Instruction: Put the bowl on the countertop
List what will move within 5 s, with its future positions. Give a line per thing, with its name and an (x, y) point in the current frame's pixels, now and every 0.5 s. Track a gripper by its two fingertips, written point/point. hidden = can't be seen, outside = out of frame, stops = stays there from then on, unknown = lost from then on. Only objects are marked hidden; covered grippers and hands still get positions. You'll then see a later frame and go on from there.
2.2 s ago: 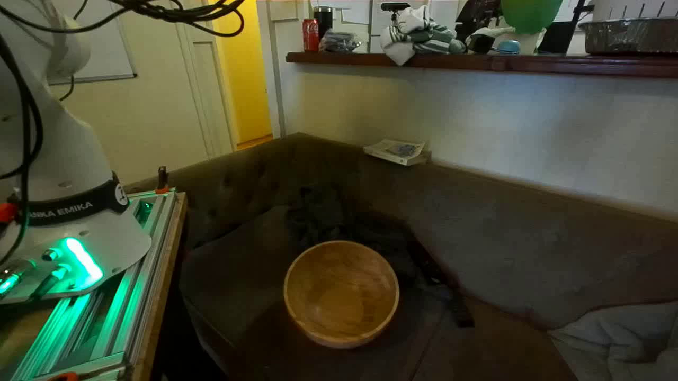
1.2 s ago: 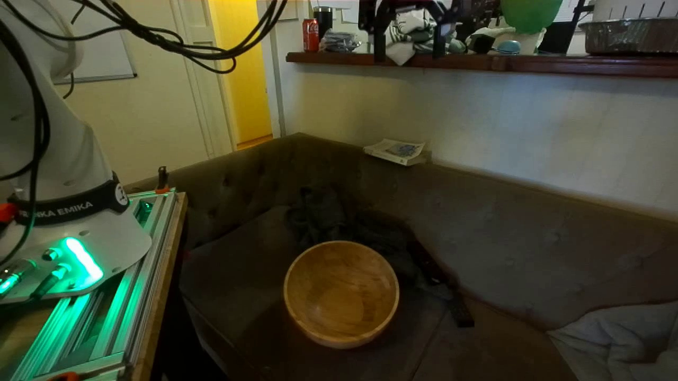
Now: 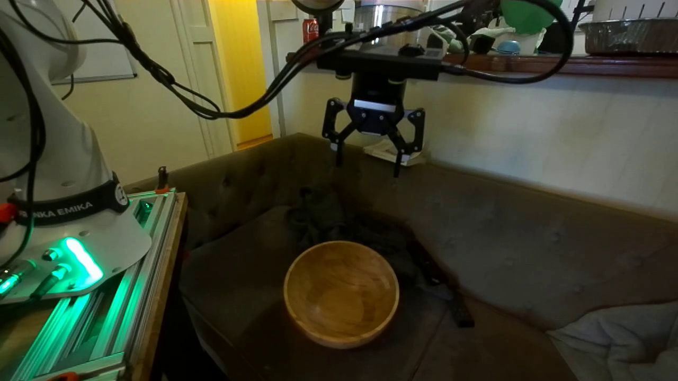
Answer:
gripper: (395, 176)/(343, 167) (391, 241)/(346, 222) (401, 306)/(364, 278) (399, 315)/(365, 285) (402, 306)/(374, 279) (410, 310)/(382, 284) (419, 311)/(385, 290) (404, 310)/(372, 292) (398, 311)/(369, 291) (398, 311)/(381, 299) (399, 317)/(394, 313)

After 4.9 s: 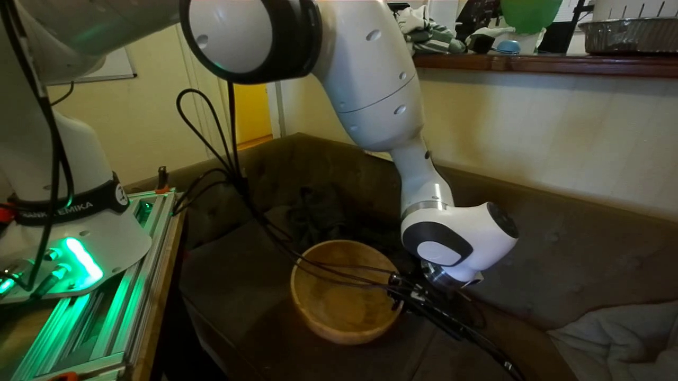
wooden bowl: (346, 292) (356, 285) (379, 281) (398, 295) (408, 277) (429, 237) (440, 181) (468, 107) (478, 100) (466, 30) (439, 3)
gripper: (398, 314)/(392, 309) (401, 319)/(396, 315) (421, 322)/(417, 316) (434, 348)/(430, 340) (438, 332)/(435, 325) (475, 288)/(470, 281) (501, 202)/(494, 197) (526, 107)/(518, 103) (543, 101)/(535, 98) outside outside

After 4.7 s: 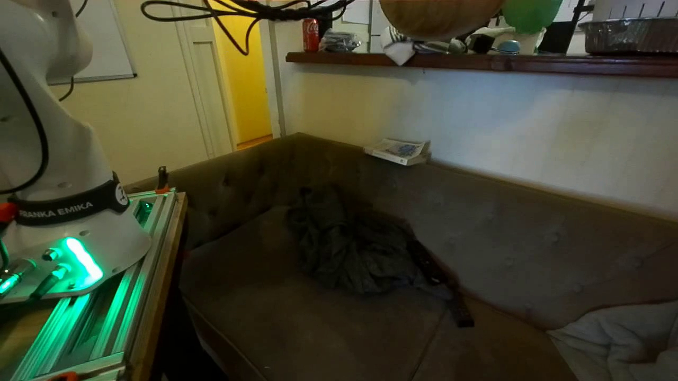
wooden bowl: (442, 4) (436, 2) (451, 7) (430, 0) (396, 0) (431, 0) (458, 2) (481, 5) (506, 6) (518, 10) (516, 17)
gripper: outside outside outside outside outside outside outside (516, 11)/(513, 8) (526, 8)/(524, 5) (523, 18)/(523, 15) (512, 25)/(513, 22)

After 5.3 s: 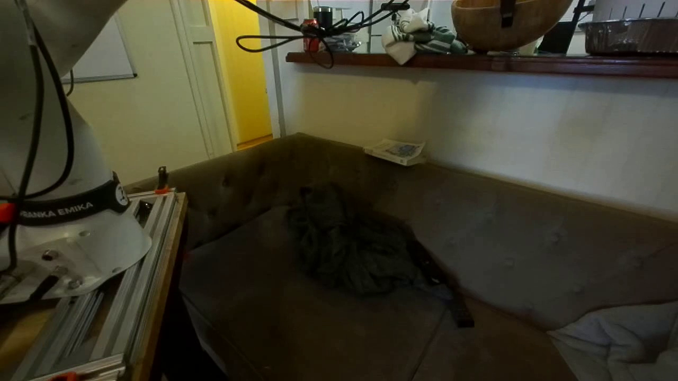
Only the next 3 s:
gripper: (508, 25)/(509, 22) (512, 23)/(511, 21) (517, 7)/outside (516, 8)/(516, 3) (516, 11)/(516, 7) (521, 1)/outside outside

